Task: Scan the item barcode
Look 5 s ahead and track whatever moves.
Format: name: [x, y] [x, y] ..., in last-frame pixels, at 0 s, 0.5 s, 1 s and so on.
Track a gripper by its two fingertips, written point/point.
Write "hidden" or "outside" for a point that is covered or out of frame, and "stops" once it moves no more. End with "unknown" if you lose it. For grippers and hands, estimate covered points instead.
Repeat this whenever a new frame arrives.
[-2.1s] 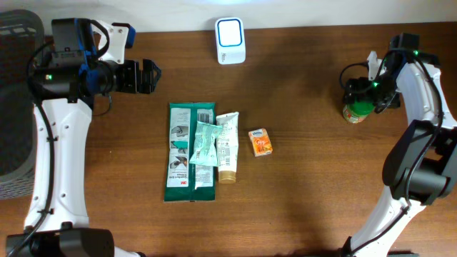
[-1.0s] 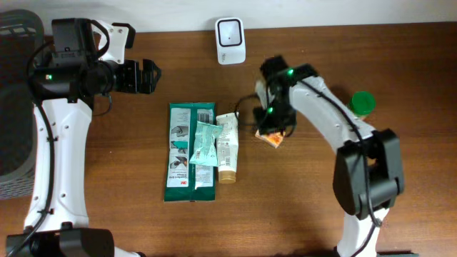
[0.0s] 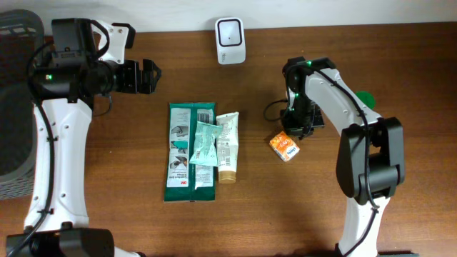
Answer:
small orange packet: [284, 146] [284, 146] [291, 98] [291, 67] [285, 66] hidden hidden [328, 95] [348, 145] hidden hidden
white tube with gold cap: [227, 147] [227, 147] [227, 147] [227, 147] [227, 147] [227, 147] [227, 147] [227, 147] [227, 147] [227, 147] [239, 148]
robot's right gripper: [296, 139]/[297, 139] [289, 149]/[297, 148] [275, 105]/[275, 105] [325, 73]/[325, 73] [267, 19]/[267, 19] [237, 26]/[237, 26] [239, 34]/[239, 34] [331, 96]/[331, 96] [336, 132]/[355, 132] [225, 133]/[244, 134] [223, 146]/[223, 147]

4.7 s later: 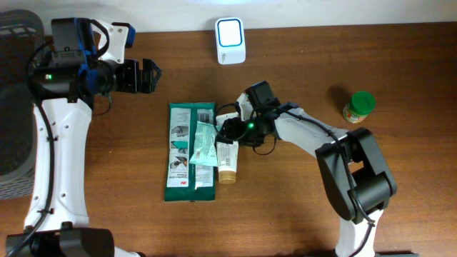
white tube with gold cap: [227, 147] [246, 148] [256, 145] [255, 137] [256, 137] [252, 126] [256, 72] [251, 40] [250, 35] [288, 98] [302, 135]
robot's right gripper: [218, 140]/[234, 142] [249, 143]/[255, 142] [256, 180]/[267, 179] [256, 114]/[265, 116] [248, 143]/[261, 146] [254, 140]/[254, 140] [280, 104]/[280, 104] [259, 23]/[259, 23] [256, 34]/[256, 34] [291, 73]/[291, 73] [311, 137]/[331, 139]

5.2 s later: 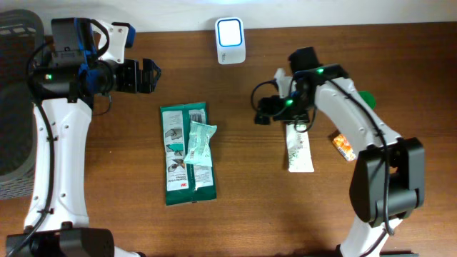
small mint green pouch: [200, 143] [200, 143] [204, 143] [240, 137] [229, 145] [237, 133] [245, 122] [237, 126] [233, 128] [244, 110] [253, 63]
robot's right gripper: [261, 120]/[286, 120] [195, 148]/[209, 147] [202, 135]/[202, 135] [266, 131]/[281, 131] [235, 155]/[241, 152] [232, 130]/[244, 123] [242, 127]/[242, 127] [246, 138]/[266, 138] [235, 128]/[246, 131] [277, 80]/[277, 80] [263, 18]/[263, 18]

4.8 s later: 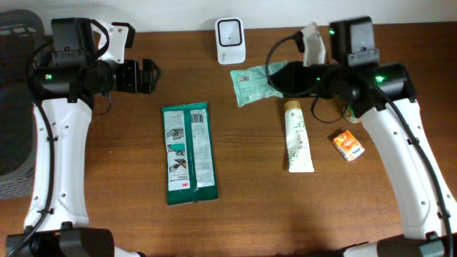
small mint green pouch: [260, 84] [242, 33] [236, 18] hidden [330, 112] [328, 130] stops
large green 3M package: [189, 153] [189, 153] [189, 153] [189, 153] [189, 153] [189, 153] [189, 153] [190, 153] [195, 150] [215, 139] [253, 109]
robot's left gripper: [128, 61]/[163, 63] [128, 61]/[163, 63] [128, 61]/[163, 63] [128, 61]/[163, 64] [128, 61]/[163, 64] [128, 61]/[163, 63] [159, 103]/[159, 103] [180, 151]/[180, 151] [181, 153]/[181, 153] [184, 151]/[191, 148] [139, 117]/[164, 109]
robot's right gripper: [272, 80]/[273, 80] [241, 5]/[241, 5] [236, 14]/[236, 14] [267, 13]/[267, 13] [334, 116]/[335, 116] [275, 98]/[293, 100] [232, 133]/[244, 133] [220, 139]/[228, 140] [193, 156]/[203, 157] [199, 151]/[199, 151] [256, 115]/[256, 114]

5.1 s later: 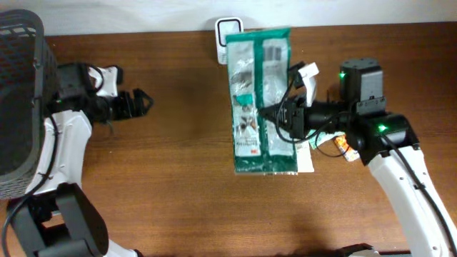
large green 3M package: [262, 101] [270, 30] [271, 26] [273, 21] [293, 111] [335, 140] stops
robot's left gripper: [129, 106]/[156, 100] [117, 101]/[146, 94] [117, 101]/[146, 94] [117, 101]/[146, 94] [117, 100]/[146, 94] [117, 100]/[146, 94] [117, 100]/[146, 94] [117, 100]/[146, 94] [117, 100]/[146, 94] [103, 95]/[136, 89] [109, 157]/[151, 160]
robot's right gripper: [262, 113]/[262, 113] [272, 35]/[272, 35] [264, 38]/[264, 38] [271, 23]/[271, 23] [289, 114]/[289, 114] [335, 110]/[365, 116] [378, 129]/[432, 121] [315, 143]/[356, 129] [306, 161]/[342, 151] stops

